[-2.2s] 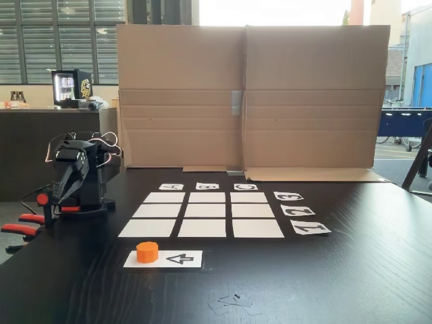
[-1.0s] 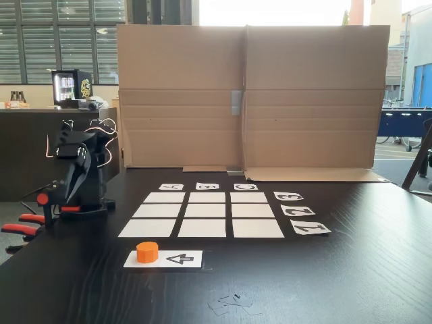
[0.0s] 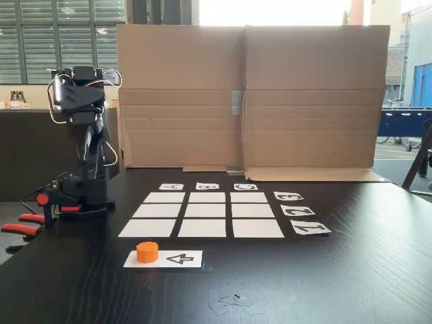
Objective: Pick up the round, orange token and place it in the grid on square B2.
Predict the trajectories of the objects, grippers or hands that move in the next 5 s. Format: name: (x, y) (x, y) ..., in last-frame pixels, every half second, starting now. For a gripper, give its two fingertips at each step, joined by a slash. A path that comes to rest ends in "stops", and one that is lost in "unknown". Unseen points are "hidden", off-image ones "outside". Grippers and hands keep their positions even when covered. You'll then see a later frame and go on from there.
round orange token: (147, 252) (147, 252) (147, 252) (147, 252) (147, 252) (147, 252) (147, 252) (147, 252) (146, 252) (167, 219) (188, 186)
black robot gripper: (83, 180)/(86, 179) (96, 200)/(108, 194) (112, 215)/(152, 192) (127, 227)/(182, 205) (135, 240)/(193, 221) (136, 246)/(195, 231) (136, 248)/(189, 238) (136, 249)/(173, 245) (136, 249)/(157, 252) (158, 218)/(177, 218) (179, 187)/(196, 183)

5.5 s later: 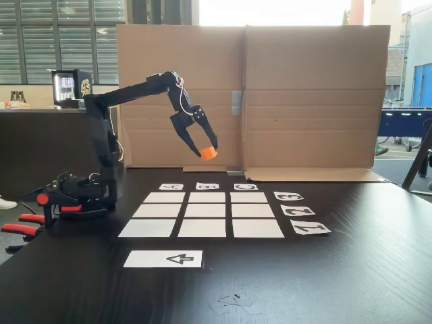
round orange token: (209, 153) (204, 173) (200, 192) (200, 203) (201, 206) stops
black robot gripper: (200, 157)/(216, 148) (196, 175)/(212, 170) (192, 191)/(209, 190) (191, 202)/(208, 203) (191, 205)/(214, 204) (181, 206)/(226, 190) (174, 195)/(203, 149) (120, 197)/(135, 168) (54, 204)/(56, 202) stops

